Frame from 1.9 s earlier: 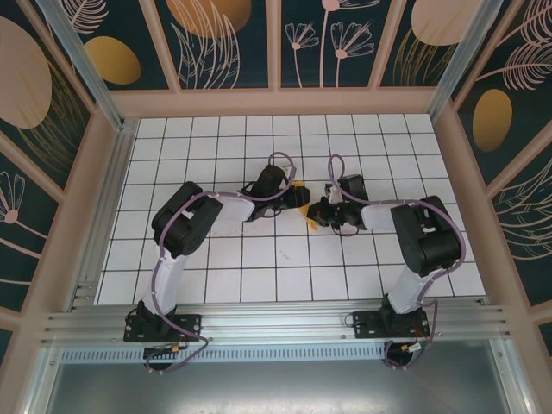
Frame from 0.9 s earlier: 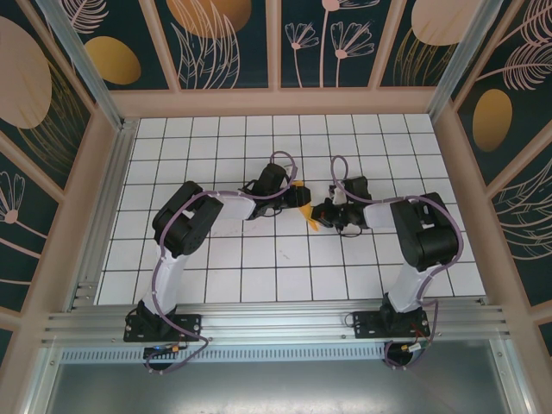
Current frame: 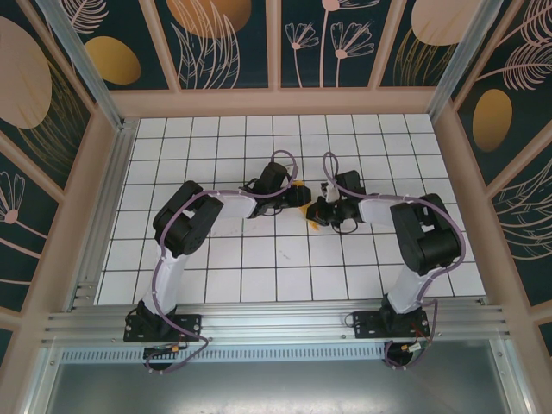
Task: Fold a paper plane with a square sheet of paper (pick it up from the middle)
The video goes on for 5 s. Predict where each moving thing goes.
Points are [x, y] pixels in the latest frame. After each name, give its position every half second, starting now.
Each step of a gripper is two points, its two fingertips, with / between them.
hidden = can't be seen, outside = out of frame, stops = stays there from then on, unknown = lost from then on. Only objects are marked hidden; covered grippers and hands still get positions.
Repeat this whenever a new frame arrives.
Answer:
robot's left gripper: [301, 197]/[309, 196] [301, 197]/[309, 196] [301, 197]/[309, 196] [301, 197]/[309, 196] [301, 197]/[309, 196] [305, 192]/[313, 191] [311, 194]/[316, 193] stops
robot's right gripper: [305, 217]/[306, 217] [310, 218]/[311, 218] [311, 217]/[312, 218] [313, 220]/[313, 220] stops

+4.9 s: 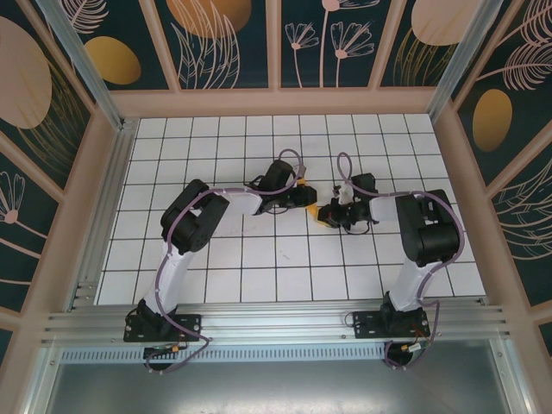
robot's left gripper: [310, 199]/[316, 198] [313, 199]/[317, 198] [313, 206]/[317, 205] [312, 203]/[316, 202] [302, 194]/[308, 192] [302, 191]/[308, 190] [292, 180]/[299, 179] [281, 163]/[291, 162] [280, 167]/[289, 165] [278, 174]/[288, 172] [279, 175]/[288, 173]
robot's right gripper: [317, 220]/[317, 220] [318, 219]/[318, 219] [318, 219]/[318, 219] [318, 219]/[318, 219] [318, 219]/[318, 219] [318, 219]/[318, 219] [318, 219]/[318, 219] [319, 217]/[319, 217] [322, 188]/[326, 190] [319, 194]/[325, 197] [309, 198]/[314, 200]

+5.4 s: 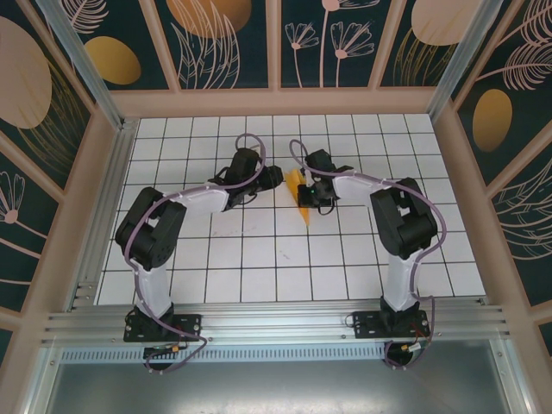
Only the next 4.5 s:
robot's left gripper: [270, 177]/[279, 174] [257, 174]/[268, 170] [256, 176]/[266, 173] [257, 176]/[267, 173] [257, 176]/[268, 172] [257, 176]/[268, 172] [257, 175]/[267, 172] [192, 169]/[221, 160] [154, 186]/[185, 178] [140, 201]/[172, 193]
robot's right gripper: [302, 203]/[303, 203] [305, 197]/[306, 196] [304, 200]/[309, 199] [298, 199]/[304, 198] [300, 197]/[301, 197] [296, 198]/[304, 197] [293, 184]/[307, 182] [385, 158]/[410, 168] [386, 188]/[410, 196] [370, 186]/[395, 189]

